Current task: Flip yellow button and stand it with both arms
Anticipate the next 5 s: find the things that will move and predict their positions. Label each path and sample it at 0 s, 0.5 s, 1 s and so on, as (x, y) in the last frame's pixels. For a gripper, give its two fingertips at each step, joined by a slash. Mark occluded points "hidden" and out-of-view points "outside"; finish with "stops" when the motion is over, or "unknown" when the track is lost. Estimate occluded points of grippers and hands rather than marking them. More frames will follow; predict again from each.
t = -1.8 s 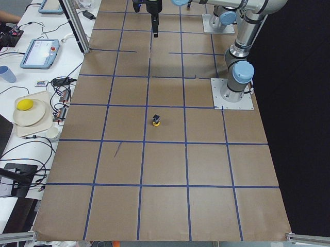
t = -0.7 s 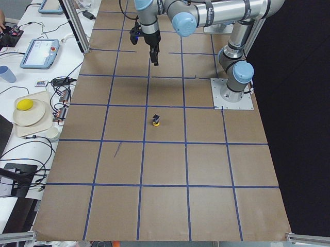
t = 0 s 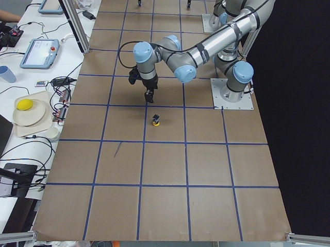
yellow and black push button: (156, 120) (156, 120) (156, 120) (156, 120) (154, 119) (152, 104) (151, 78) hidden hidden hidden hidden
robot's left gripper: (152, 103)/(156, 90) (149, 117)/(156, 105) (150, 124)/(158, 112) (152, 124)/(159, 113) (153, 122)/(157, 117) (147, 108)/(151, 103) (148, 78)/(151, 73) (152, 54)/(154, 48) (153, 29)/(154, 23) (156, 8)/(156, 1) outside

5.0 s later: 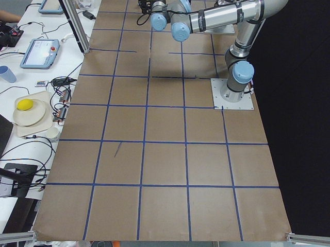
robot's left gripper: outside outside outside outside outside outside outside outside (157, 8)/outside (152, 33)/(152, 17) (148, 49)/(149, 35)

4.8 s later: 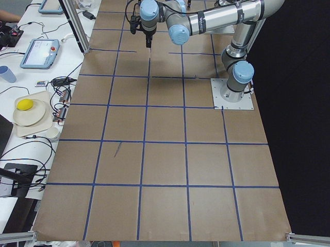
robot's left gripper: (149, 46)/(150, 31) (147, 50)/(149, 38) (149, 41)/(151, 31) (150, 39)/(152, 28) (150, 38)/(150, 28) stops

